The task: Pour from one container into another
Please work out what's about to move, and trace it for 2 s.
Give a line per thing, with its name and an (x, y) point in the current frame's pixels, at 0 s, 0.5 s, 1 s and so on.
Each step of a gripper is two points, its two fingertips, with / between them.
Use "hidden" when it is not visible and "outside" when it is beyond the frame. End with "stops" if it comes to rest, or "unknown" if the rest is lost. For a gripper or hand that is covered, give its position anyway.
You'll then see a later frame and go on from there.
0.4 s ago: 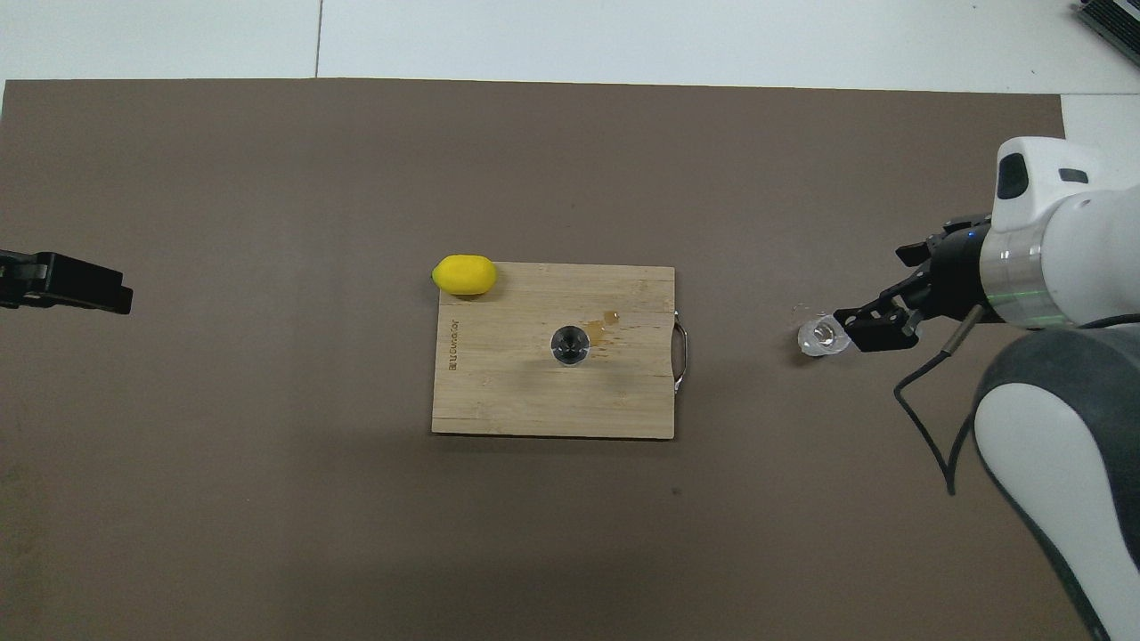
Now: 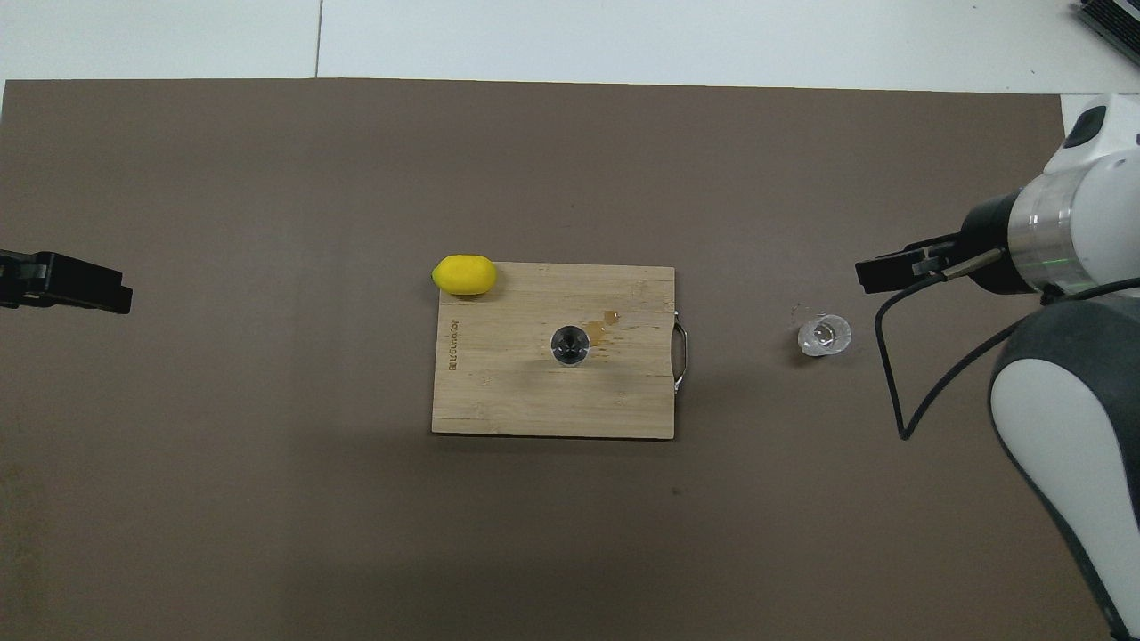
robot's right gripper: (949, 247)/(865, 270) (969, 299)/(879, 285) (985, 303)/(893, 296) stops

